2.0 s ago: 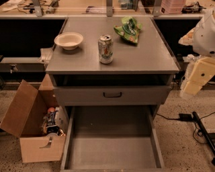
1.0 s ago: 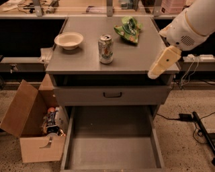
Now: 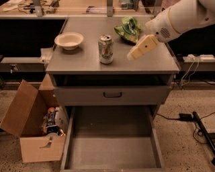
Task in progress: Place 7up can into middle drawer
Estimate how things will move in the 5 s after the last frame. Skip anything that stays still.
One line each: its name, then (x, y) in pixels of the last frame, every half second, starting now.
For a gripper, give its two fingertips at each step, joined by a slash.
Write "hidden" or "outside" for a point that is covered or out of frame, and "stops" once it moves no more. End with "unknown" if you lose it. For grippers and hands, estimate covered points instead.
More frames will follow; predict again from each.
silver 7up can: (106, 49) (106, 49) (106, 49) (106, 49) (106, 49) (106, 48) (106, 47) (112, 41) (128, 36) (127, 44) (127, 58)
robot gripper with cream fingers: (129, 58)/(132, 51) (119, 50)/(122, 44) (112, 47)/(115, 41) (104, 50)/(107, 43) (101, 50)/(104, 44) (101, 50)/(104, 44) (101, 49)/(104, 43) (109, 45)/(111, 37) (125, 41)/(127, 32) (125, 49)/(126, 39) (127, 64)/(127, 51)

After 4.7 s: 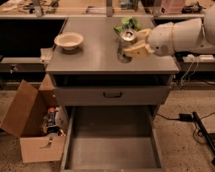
silver 7up can: (127, 46) (127, 63) (128, 81) (127, 87) (125, 107) (124, 121) (121, 127) (116, 134) (115, 137) (114, 139) (114, 141)
robot gripper with cream fingers: (125, 52)/(126, 41) (127, 70)/(127, 56) (130, 87)/(128, 72) (128, 93)/(126, 78) (125, 113)/(124, 100) (123, 127)/(123, 115) (120, 132)/(120, 121) (116, 140)/(116, 129) (115, 142)/(114, 131) (114, 144)/(113, 133) (114, 146)/(113, 135)

